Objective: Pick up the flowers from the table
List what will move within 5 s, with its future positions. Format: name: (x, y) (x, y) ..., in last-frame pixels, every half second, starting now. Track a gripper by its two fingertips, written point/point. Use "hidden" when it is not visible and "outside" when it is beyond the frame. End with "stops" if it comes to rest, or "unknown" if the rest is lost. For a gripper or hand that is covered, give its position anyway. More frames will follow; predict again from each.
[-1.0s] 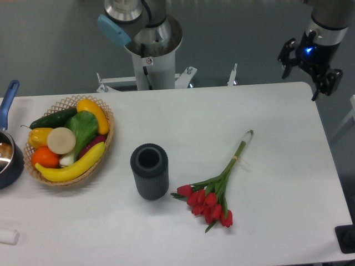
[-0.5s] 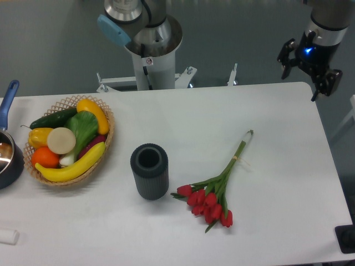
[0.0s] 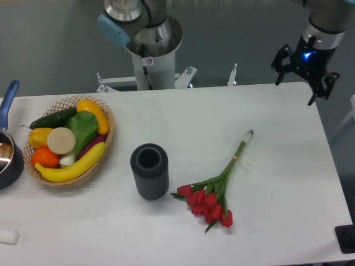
bunch of red tulips: (214, 191) (214, 191) (214, 191) (214, 191) (214, 191) (214, 191) (214, 191) (214, 190) (213, 190) (216, 192) (230, 193)
gripper: (309, 102)/(279, 84) (298, 111)/(267, 94) (285, 133)/(255, 119) (267, 151)/(239, 136) (251, 173)/(225, 157) (243, 182)/(218, 166) (238, 181)/(213, 165) (234, 180)/(216, 169) (230, 177)/(220, 171) (232, 179)/(224, 174) (246, 174)/(237, 170)

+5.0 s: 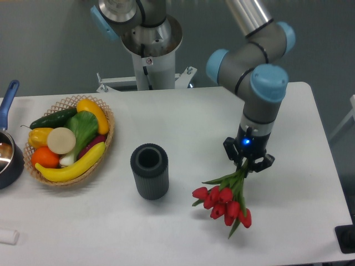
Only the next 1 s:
bunch of red tulips: (230, 193) (244, 186) (253, 172)
gripper: (246, 174)/(237, 170) (261, 166)/(250, 162) (261, 157)/(248, 153)

